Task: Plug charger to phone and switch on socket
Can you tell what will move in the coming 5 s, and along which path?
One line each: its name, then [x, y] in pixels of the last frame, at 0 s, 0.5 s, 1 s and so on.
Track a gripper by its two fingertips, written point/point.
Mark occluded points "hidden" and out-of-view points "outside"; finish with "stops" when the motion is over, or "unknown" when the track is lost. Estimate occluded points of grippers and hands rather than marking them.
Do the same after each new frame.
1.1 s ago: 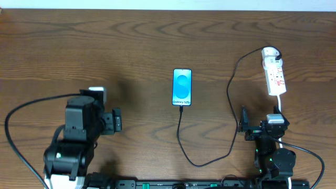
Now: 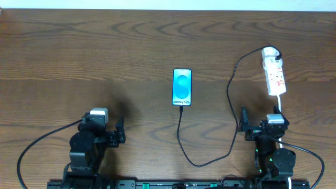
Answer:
robot's left gripper: [97, 115]/[122, 117] [99, 113]/[123, 114] [94, 110]/[118, 110] [93, 107]/[117, 107] [93, 108]/[117, 108] [92, 107]/[117, 107] stops

